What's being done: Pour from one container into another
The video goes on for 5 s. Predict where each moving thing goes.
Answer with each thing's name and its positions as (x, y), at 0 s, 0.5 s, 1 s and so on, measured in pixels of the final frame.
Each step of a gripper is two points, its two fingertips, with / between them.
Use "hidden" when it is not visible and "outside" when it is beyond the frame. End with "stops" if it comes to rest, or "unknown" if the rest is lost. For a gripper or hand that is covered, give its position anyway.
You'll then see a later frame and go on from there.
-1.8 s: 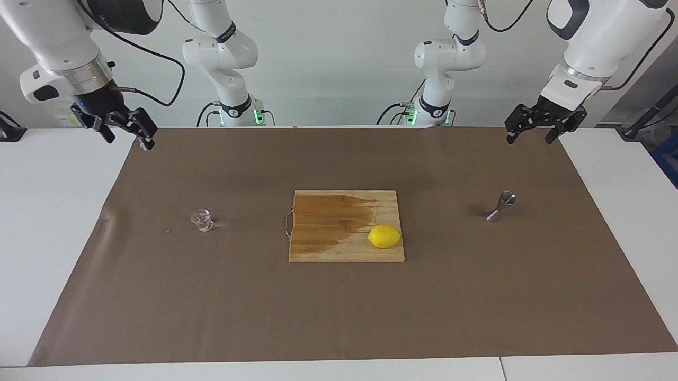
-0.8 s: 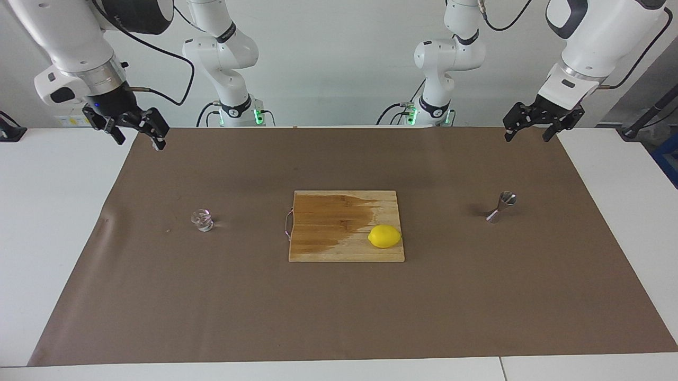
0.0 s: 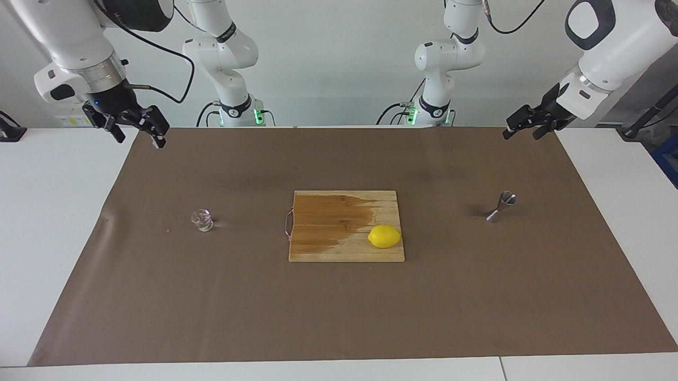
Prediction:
robot's left gripper: (508, 136)/(535, 136) (507, 147)/(526, 143) (512, 154)/(520, 143) (521, 163)/(522, 146) (531, 177)/(524, 157) (530, 187)/(520, 164) (534, 202)/(523, 179) (530, 209)/(520, 185) (527, 219)/(516, 193) (518, 219)/(509, 193) (513, 218)/(505, 192)

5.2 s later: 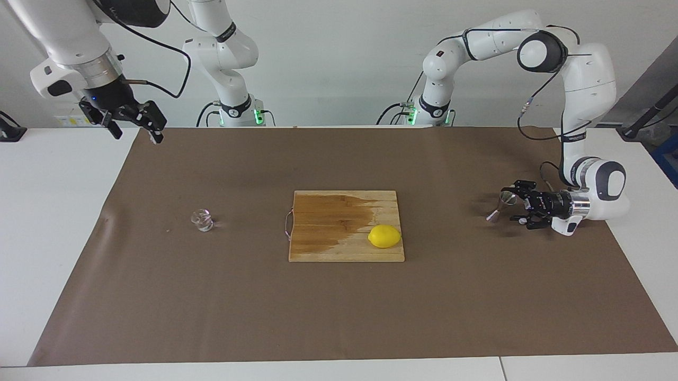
metal jigger: (501, 206) (501, 206) (501, 206) (501, 206) (501, 206) (500, 206) (500, 206) (500, 207) (492, 200) (465, 192) (428, 190)
robot's left gripper: (512, 217)/(504, 192) (513, 215)/(505, 189) (513, 215)/(505, 189) (512, 214)/(504, 190) (509, 211)/(504, 193) (508, 210)/(503, 195) (508, 210)/(503, 197) (508, 210)/(504, 196) (500, 200)/(496, 186) (473, 191)/(470, 177) (434, 192)/(431, 178)

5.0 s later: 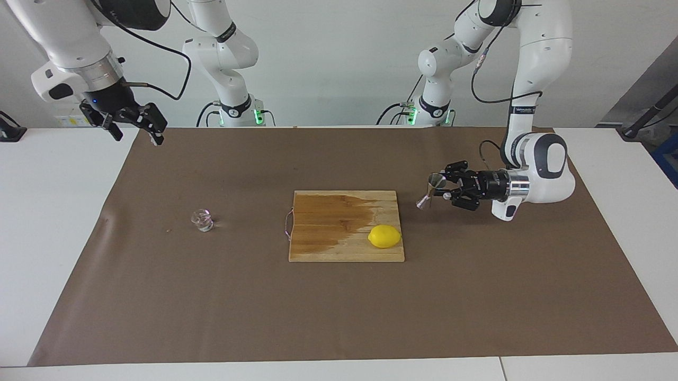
metal jigger: (430, 190) (395, 190) (366, 194) (355, 199) (349, 204) (346, 210) (343, 215) stops
robot's left gripper: (437, 192)/(433, 178) (399, 192)/(395, 178) (370, 195)/(366, 181) (356, 200)/(352, 187) (349, 205)/(345, 192) (345, 216)/(340, 203) (345, 217)/(341, 205) (345, 219)/(341, 206) (349, 223)/(342, 205) (353, 226)/(344, 202) (357, 229)/(347, 204)

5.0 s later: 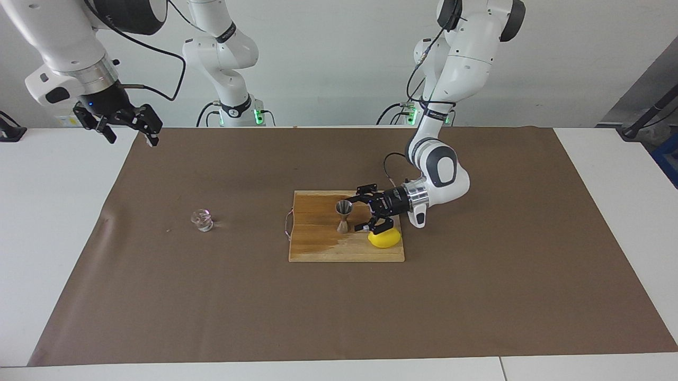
robot's left gripper: (356, 228)/(347, 204) (381, 225)/(370, 201) (419, 220)/(410, 197) (436, 217)/(434, 197) (454, 209)/(463, 192) (470, 203)/(488, 191) (482, 196)/(509, 189) (486, 186)/(518, 182) (487, 162)/(522, 161) (505, 154)/(541, 153) (503, 145)/(537, 144)
robot's right gripper: (114, 140)/(154, 142) (114, 140)/(154, 142) (115, 142)/(154, 145) (119, 178)/(160, 176) (149, 201)/(185, 187) (162, 222)/(191, 200) (175, 220)/(195, 193) (175, 211)/(190, 185) (185, 226)/(197, 200) (187, 232)/(200, 206) (193, 235)/(205, 209)

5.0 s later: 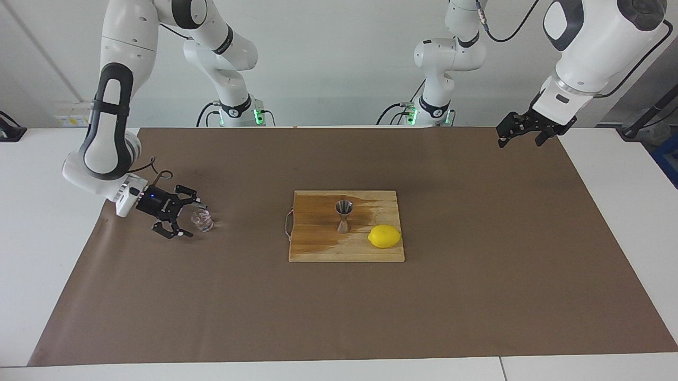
small clear glass: (202, 220) (202, 220) (202, 220) (202, 220) (202, 220) (201, 220) (197, 217) (205, 212) (228, 207) (261, 201) (296, 195)
robot's left gripper: (503, 144)/(537, 143) (509, 143)/(542, 141) (509, 142)/(543, 140) (509, 142)/(542, 140) (509, 142)/(542, 140) (509, 142)/(542, 140) (525, 142)/(557, 138) (527, 142)/(558, 138) (526, 142)/(558, 138) (521, 145)/(554, 142) (526, 154)/(561, 151)
robot's right gripper: (193, 235)/(206, 209) (197, 236)/(210, 210) (201, 234)/(212, 212) (199, 232)/(209, 211) (202, 230)/(209, 214) (202, 229)/(209, 216) (196, 227)/(203, 214) (200, 222)/(208, 207) (231, 219)/(238, 204) (271, 212)/(276, 197) (300, 207)/(303, 192)

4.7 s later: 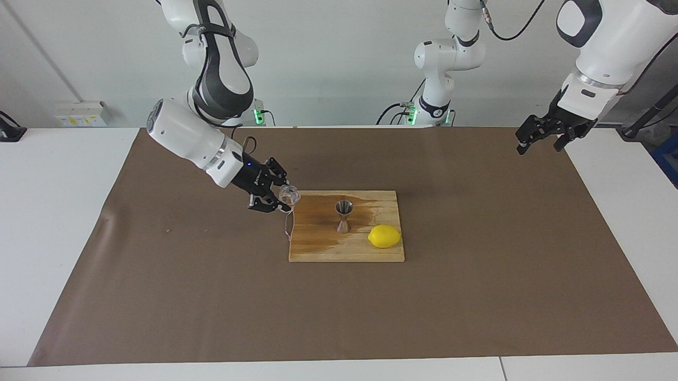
small clear glass: (288, 197) (303, 193) (315, 191) (320, 193) (326, 196) (330, 199) (333, 201) stops
robot's right gripper: (289, 209)/(294, 194) (308, 203)/(312, 188) (316, 204)/(320, 190) (321, 207)/(326, 193) (325, 211)/(331, 197) (327, 212)/(332, 199) (328, 216)/(334, 202) (330, 213)/(337, 199) stops

